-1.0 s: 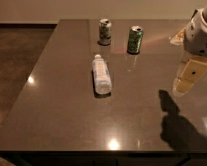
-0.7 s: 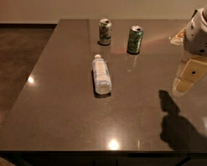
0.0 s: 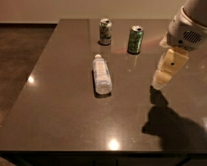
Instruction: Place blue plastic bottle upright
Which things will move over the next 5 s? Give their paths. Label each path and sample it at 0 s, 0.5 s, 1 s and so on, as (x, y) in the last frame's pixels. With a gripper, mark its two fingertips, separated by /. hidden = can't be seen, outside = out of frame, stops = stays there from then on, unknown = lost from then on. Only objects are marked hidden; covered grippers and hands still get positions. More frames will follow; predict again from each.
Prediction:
clear plastic bottle with blue label: (102, 75) (102, 75) (102, 75) (102, 75) (102, 75) (102, 75) (102, 75) (100, 75) (95, 73) (91, 64) (87, 54)
robot gripper: (156, 87)/(160, 44) (133, 83)/(149, 46) (111, 78)/(137, 47) (90, 73)/(128, 55) (75, 70)/(117, 58) (75, 70)/(118, 62) (77, 71)/(121, 65) (83, 72)/(109, 69) (82, 74)/(99, 67) (77, 63)/(91, 56) (73, 52)/(82, 44)

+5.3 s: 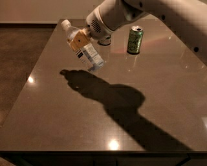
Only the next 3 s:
clear plastic bottle with blue label: (84, 47) (82, 46) (80, 46) (81, 47) (81, 49) (82, 53) (81, 56)
robot gripper: (69, 45)/(77, 36) (71, 46)/(77, 37) (71, 46)/(78, 38) (72, 48)/(80, 38) (73, 51)/(81, 41) (73, 55)/(82, 43) (71, 60)/(81, 42)

